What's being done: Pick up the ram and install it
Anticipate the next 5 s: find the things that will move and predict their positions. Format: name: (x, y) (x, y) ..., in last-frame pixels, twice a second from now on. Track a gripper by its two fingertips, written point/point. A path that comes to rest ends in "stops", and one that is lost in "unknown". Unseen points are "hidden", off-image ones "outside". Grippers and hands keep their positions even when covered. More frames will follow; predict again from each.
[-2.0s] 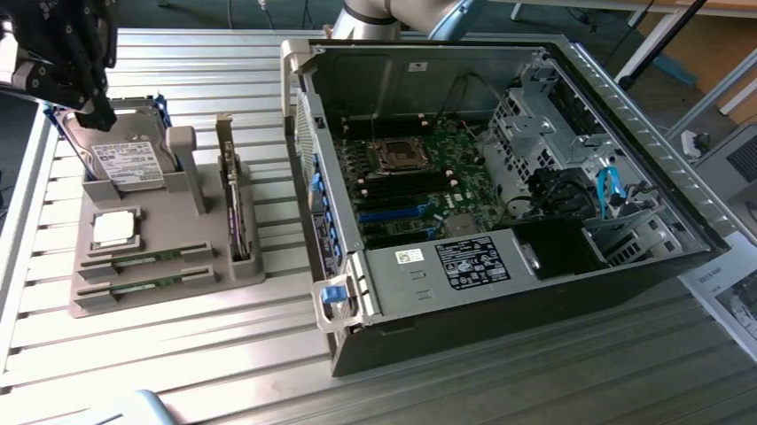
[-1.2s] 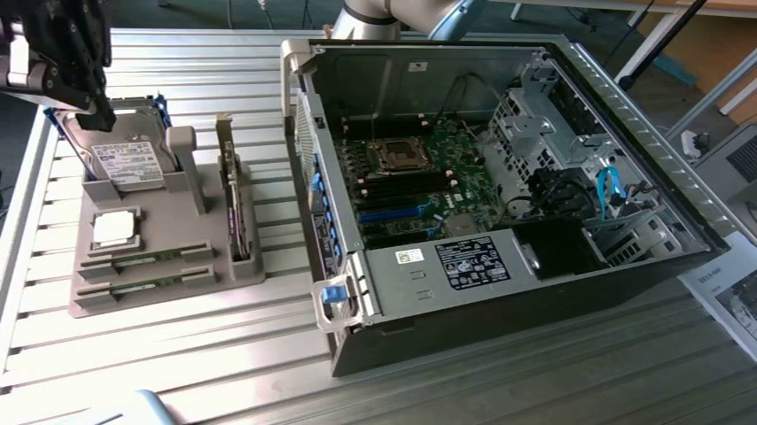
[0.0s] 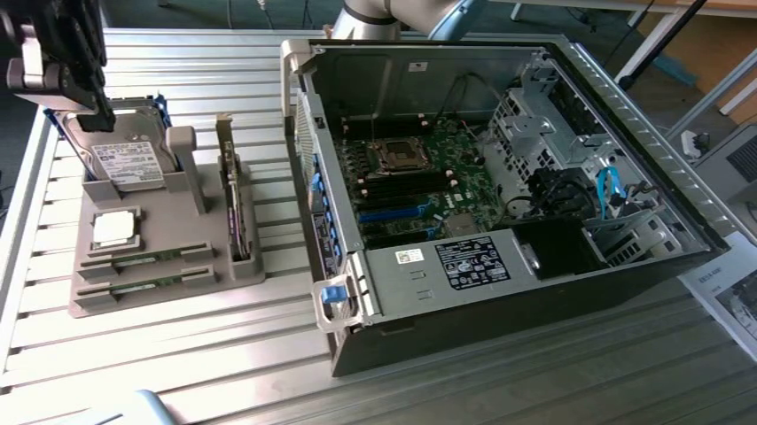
black two-finger gripper: (97, 130)/(102, 122) (97, 131)/(102, 122) (97, 132)/(102, 123) (98, 133)/(102, 124) (98, 134)/(102, 126) (98, 136)/(102, 128) (99, 140)/(102, 132) (100, 144)/(103, 136) (100, 147)/(103, 139) stops

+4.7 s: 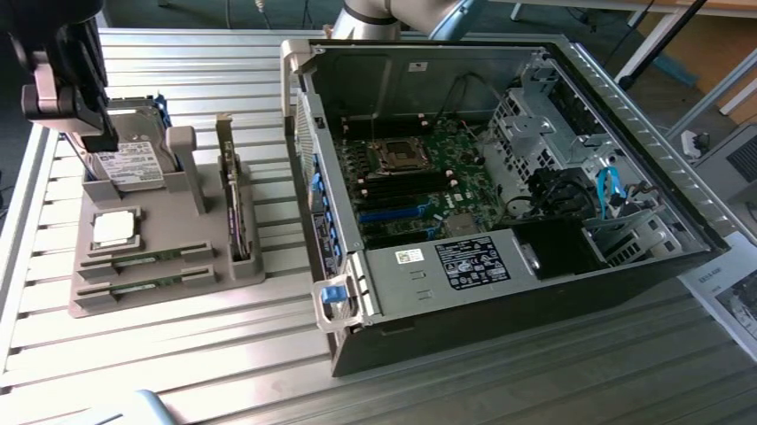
black two-finger gripper: (102, 151)/(104, 143) (102, 151)/(104, 143) (103, 153)/(105, 145) (105, 158)/(108, 150) (106, 158)/(108, 150) (107, 158)/(110, 150) (109, 158)/(111, 150) (109, 158)/(111, 150) (109, 160)/(111, 152) (109, 163)/(111, 155) (110, 167)/(113, 159)

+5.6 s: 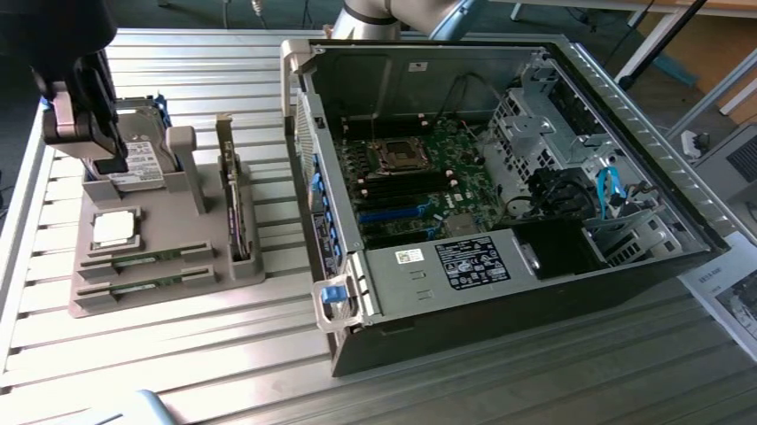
black two-finger gripper: (112, 172)/(115, 164) (115, 179)/(116, 170) (118, 185)/(119, 177) (121, 190)/(122, 182) (122, 192)/(123, 183) (123, 193)/(124, 185) (124, 195)/(125, 187) (126, 197)/(126, 189) (127, 200)/(128, 192) (128, 202)/(129, 194) (130, 205)/(131, 197)

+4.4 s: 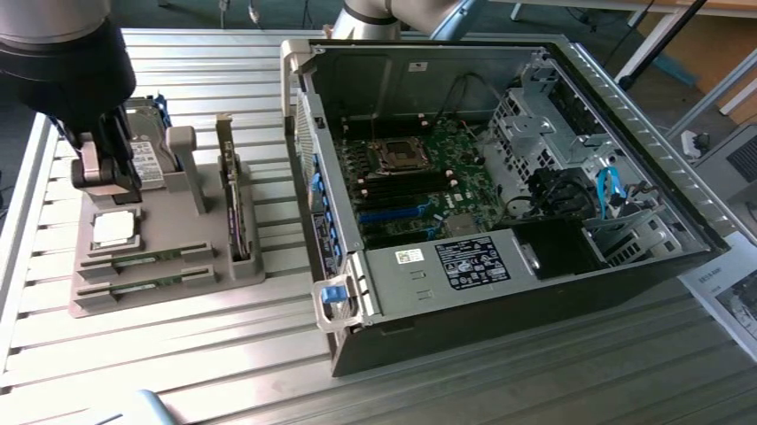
black two-finger gripper: (128, 202)/(129, 194) (130, 205)/(130, 197) (132, 208)/(132, 200) (134, 211)/(134, 202) (136, 214)/(136, 206) (138, 218)/(138, 210) (140, 222)/(139, 214) (143, 226)/(141, 218) (143, 229)/(142, 221) (143, 232)/(142, 225) (143, 237)/(142, 230)

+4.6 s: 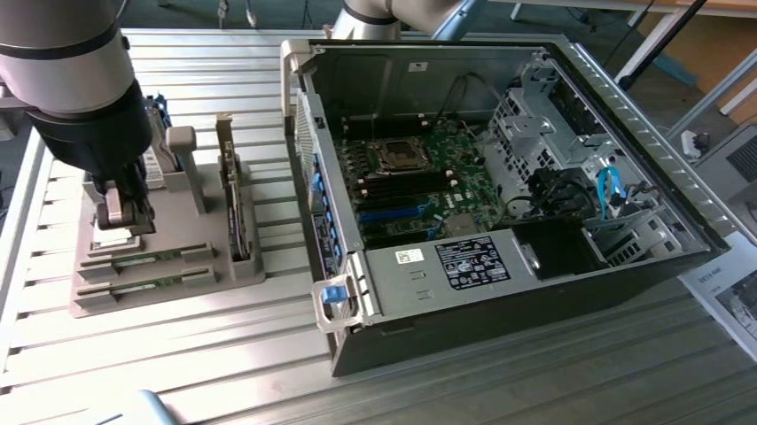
black two-finger gripper: (143, 233)/(142, 226) (143, 238)/(142, 231) (142, 244)/(141, 237) (142, 249)/(141, 242) (142, 253)/(141, 246) (144, 256)/(143, 249) (146, 260)/(145, 253) (148, 265)/(147, 258) (150, 270)/(148, 263) (151, 274)/(150, 267) (153, 278)/(152, 271)

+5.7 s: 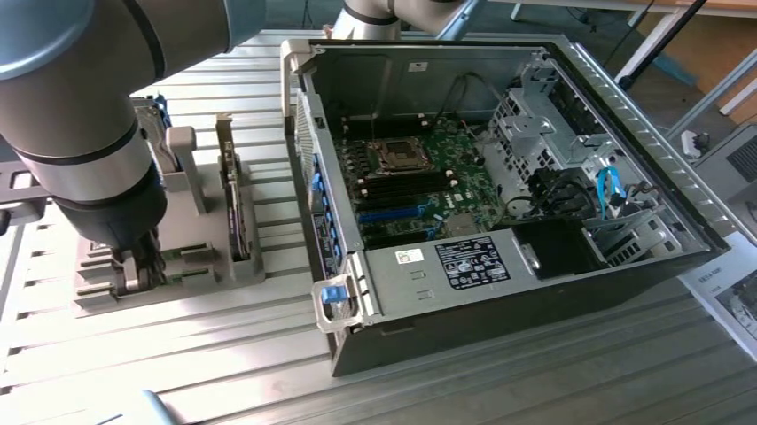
black two-finger gripper: (155, 283)/(154, 276) (156, 286)/(155, 279) (158, 287)/(157, 280) (159, 287)/(157, 280) (162, 287)/(161, 280) (166, 287)/(164, 280) stops

